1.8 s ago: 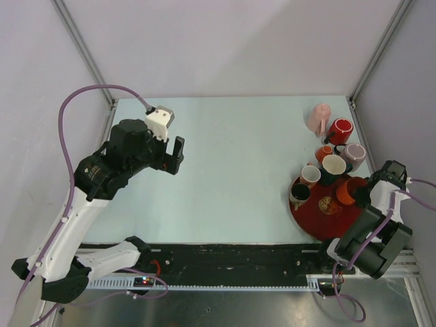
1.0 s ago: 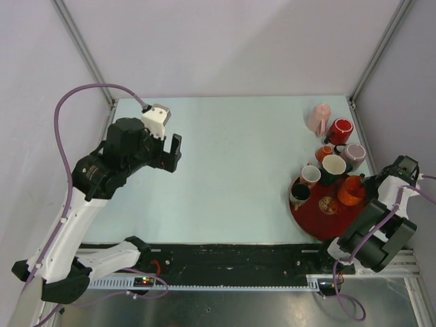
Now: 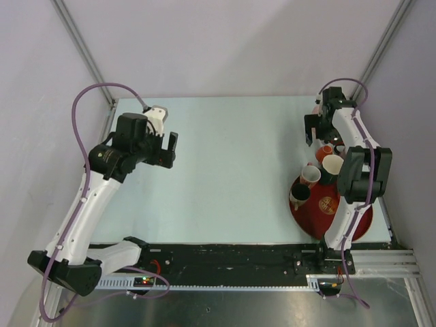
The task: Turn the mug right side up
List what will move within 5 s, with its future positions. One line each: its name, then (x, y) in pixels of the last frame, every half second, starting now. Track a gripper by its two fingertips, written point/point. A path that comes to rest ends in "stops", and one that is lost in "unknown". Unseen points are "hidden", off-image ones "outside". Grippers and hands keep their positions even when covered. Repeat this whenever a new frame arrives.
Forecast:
small orange mug: (324, 153) (324, 153) (310, 154) (303, 153) (300, 153) (298, 154) (297, 156) (291, 149) (265, 128) (234, 123) (220, 135)
robot's left gripper: (149, 149)/(174, 156) (151, 149)/(176, 156) (151, 148)/(176, 154) (151, 147)/(176, 154) (151, 147)/(176, 153) (150, 146)/(175, 152) (149, 145)/(174, 152) (149, 144)/(174, 151) (161, 140)/(179, 158) (188, 120)/(199, 146) (191, 118)/(200, 146)
robot's right gripper: (311, 145)/(334, 144) (316, 153)/(338, 151) (305, 158)/(322, 156) (291, 160)/(311, 155) (292, 157)/(310, 149) (299, 160)/(308, 144) (296, 164)/(300, 148) (296, 159)/(298, 149) (261, 125)/(267, 115) (229, 131)/(227, 115) (216, 150)/(207, 131)

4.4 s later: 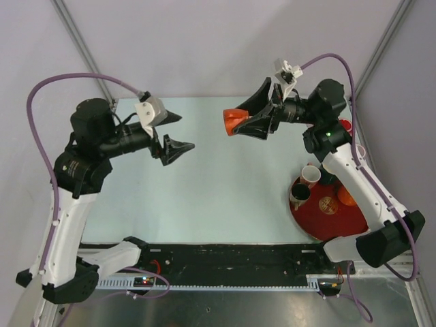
small orange mug: (236, 121) (222, 134) (210, 138) (194, 126) (179, 115) (180, 119) (197, 123) (263, 141) (329, 175) (327, 188) (325, 194)
robot's left gripper: (182, 119)/(195, 145) (190, 117)/(199, 145) (197, 113)/(204, 134) (192, 110)/(192, 111) (171, 117)/(172, 117) (174, 121)/(174, 121) (177, 120)/(178, 120) (159, 133)/(186, 143) (154, 155)/(180, 165) (147, 153)/(173, 163) (144, 147)/(172, 158)
robot's right gripper: (232, 127)/(231, 112) (217, 149)/(207, 131) (205, 149)/(197, 132) (203, 121)/(204, 103) (184, 122)/(209, 109) (187, 117)/(204, 108) (192, 113)/(193, 112) (285, 130)/(288, 130) (336, 190)/(338, 192) (328, 205)/(329, 207) (326, 195)/(328, 199)

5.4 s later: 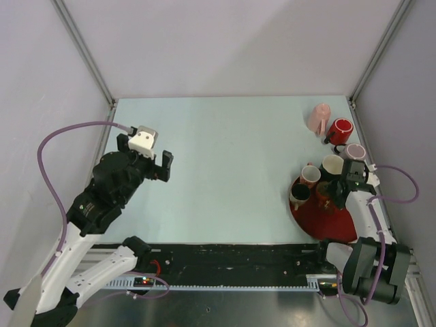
pink mug: (319, 119) (319, 119) (319, 119) (319, 119) (315, 118) (262, 87) (223, 127) (209, 138) (206, 134) (194, 148) hidden
robot's left gripper: (145, 145)/(172, 155) (147, 149)/(173, 159) (157, 169)/(179, 172) (162, 168)/(184, 170) (164, 158)/(186, 162) (173, 131)/(189, 155) (182, 120)/(198, 148) (196, 128)/(202, 139) (197, 132)/(197, 133) (179, 158)/(180, 158) (180, 163)/(180, 163)
robot's right gripper: (328, 191)/(335, 202) (334, 155)/(348, 164) (315, 119)/(335, 118) (317, 127)/(328, 124) (319, 126)/(321, 125) (272, 99)/(274, 99) (228, 143)/(229, 142) (215, 160)/(217, 159) (214, 159)/(220, 157) (214, 151)/(240, 145) (182, 158)/(208, 147)

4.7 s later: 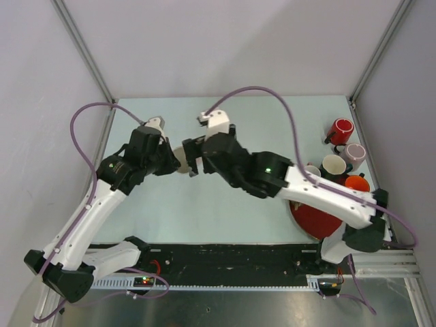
pink mug: (187, 159) hidden (215, 161) (283, 144) (351, 176) (367, 205) (364, 211) stops
robot's left gripper: (178, 164)/(179, 164) (179, 163)/(180, 163) (178, 163)/(188, 161) (169, 150)/(188, 160) (172, 157)/(192, 168) (174, 156)/(194, 169) (171, 154)/(191, 168) (169, 152)/(190, 167) (169, 153)/(192, 168) (161, 163)/(184, 168) (159, 162)/(181, 165)
robot's right gripper: (188, 157)/(216, 147) (187, 159)/(208, 149) (206, 151)/(207, 151) (268, 138)/(269, 138) (379, 198)/(380, 199) (377, 217)/(377, 218) (374, 221)/(374, 222) (368, 212)/(373, 222) (374, 177)/(391, 200) (349, 150)/(371, 163) (346, 146)/(368, 156)

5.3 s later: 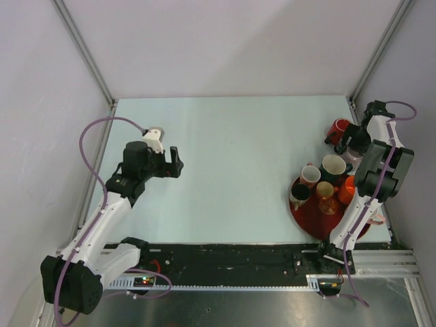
mauve mug with black handle: (352, 156) (347, 152) (319, 135) (278, 121) (246, 121) (220, 131) (211, 139) (210, 132) (197, 155) (195, 163) (198, 162)
robot's left gripper: (160, 161)/(182, 164) (160, 159)/(182, 162) (160, 159)/(182, 162) (170, 155)/(188, 163) (186, 129)/(193, 149) (206, 141)/(209, 144) (207, 139)/(208, 139) (209, 123)/(209, 123) (185, 150)/(186, 150) (184, 166)/(185, 166) (187, 164)/(191, 164)
robot's right gripper: (341, 154)/(363, 163) (339, 153)/(360, 161) (311, 134)/(330, 140) (272, 116)/(290, 121) (231, 114)/(247, 118) (215, 131)/(230, 134) (204, 143)/(219, 145) (223, 130)/(244, 134) (233, 133)/(258, 133) (192, 157)/(215, 143) (209, 153)/(210, 152)

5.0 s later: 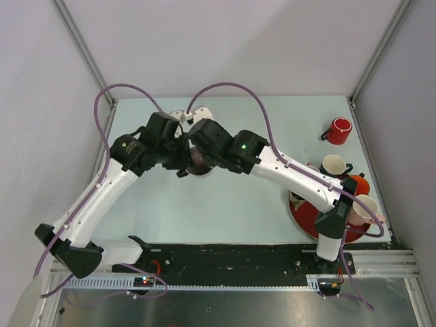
mauve mug with black handle: (198, 162) (251, 175) (300, 204) (309, 198) (324, 222) (323, 216) (321, 212) (320, 209) stops
robot's left gripper: (186, 164)/(193, 164) (182, 150)/(202, 155) (170, 148)/(190, 153) (169, 146)/(189, 155) (172, 145)/(192, 155) (171, 143)/(192, 153) (168, 141)/(190, 150) (167, 140)/(189, 149) (159, 142)/(180, 152) (150, 140)/(173, 146) (141, 131)/(164, 134)
robot's right gripper: (211, 153)/(211, 153) (265, 169)/(266, 169) (313, 206)/(314, 206) (317, 190)/(318, 190) (332, 217)/(333, 216) (332, 211)/(333, 210) (326, 202)/(328, 201) (331, 200)/(350, 190) (347, 123)/(378, 126) (329, 122)/(349, 131) (326, 128)/(341, 134)

